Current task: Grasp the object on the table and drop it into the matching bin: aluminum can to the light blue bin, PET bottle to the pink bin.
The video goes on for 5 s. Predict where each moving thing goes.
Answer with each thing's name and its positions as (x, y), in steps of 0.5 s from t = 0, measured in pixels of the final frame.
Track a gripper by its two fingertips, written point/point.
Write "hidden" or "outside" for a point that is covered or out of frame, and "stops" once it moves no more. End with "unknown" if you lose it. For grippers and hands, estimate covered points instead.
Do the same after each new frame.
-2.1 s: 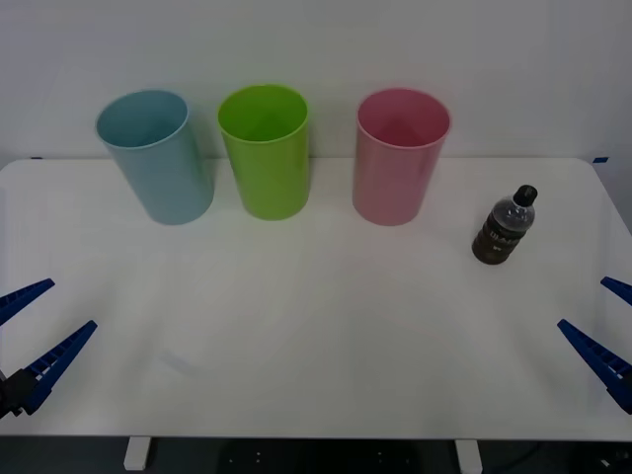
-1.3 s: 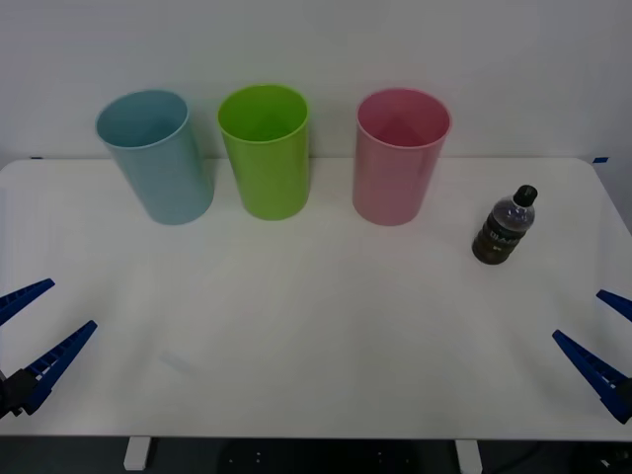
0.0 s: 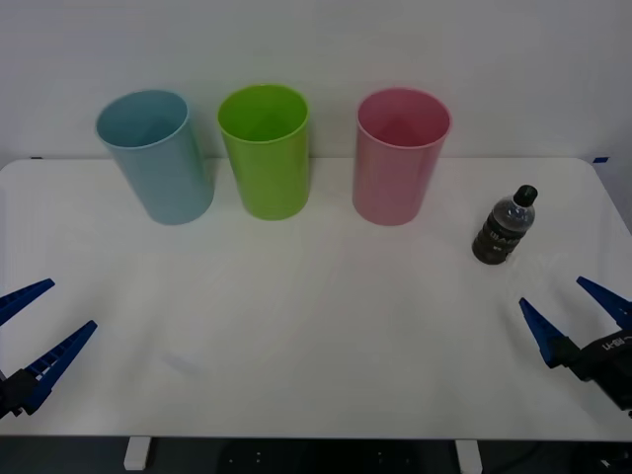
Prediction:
PET bottle with black cap: (505, 227) (505, 227) (505, 227) (505, 227) (505, 227) (503, 227) (500, 226) (497, 222) (499, 202) (508, 167) (524, 126)
robot's right gripper: (525, 299)/(578, 281) (516, 285)/(568, 269) (502, 267)/(552, 254) (488, 249)/(537, 237) (476, 237)/(524, 226) (469, 230)/(518, 219) (481, 228)/(504, 223) (483, 222)/(493, 220) (481, 204)/(491, 202) (487, 168)/(497, 167) (501, 126)/(511, 126)

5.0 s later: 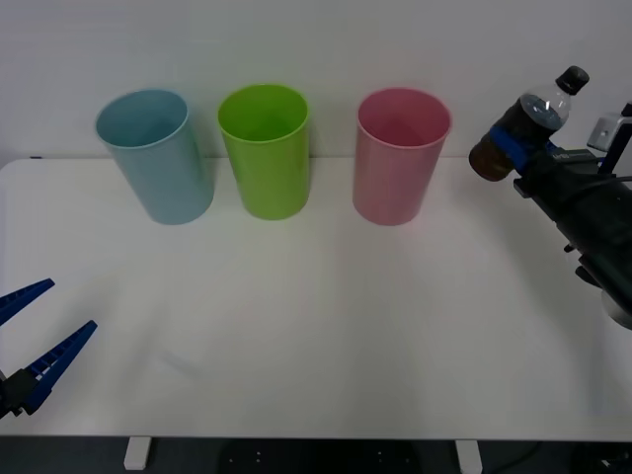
PET bottle with black cap: (524, 126) (521, 74) (483, 48) (444, 58) (423, 107) (401, 156) hidden hidden hidden hidden hidden
robot's right gripper: (501, 126)/(511, 126) (499, 70)/(509, 69) (459, 47)/(469, 45) (417, 46)/(427, 44) (399, 48)/(410, 45) (382, 53)/(429, 41) (394, 55)/(445, 42) (421, 80)/(471, 64) (451, 118)/(498, 96) (478, 173)/(523, 140) (506, 238)/(548, 197)

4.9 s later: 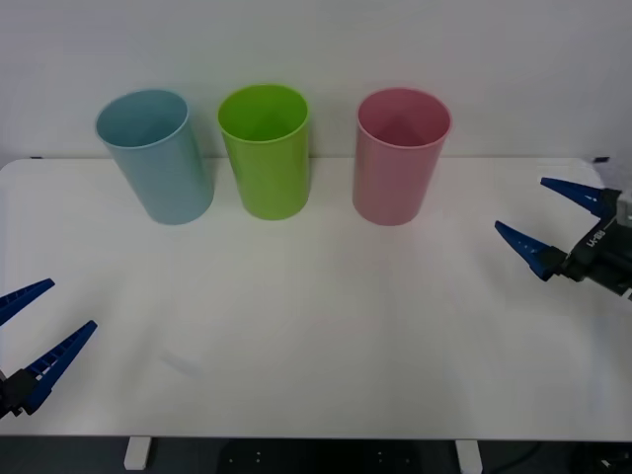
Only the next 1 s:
robot's right gripper: (500, 221)/(542, 183) (517, 273)/(554, 230) (523, 301)/(557, 259)

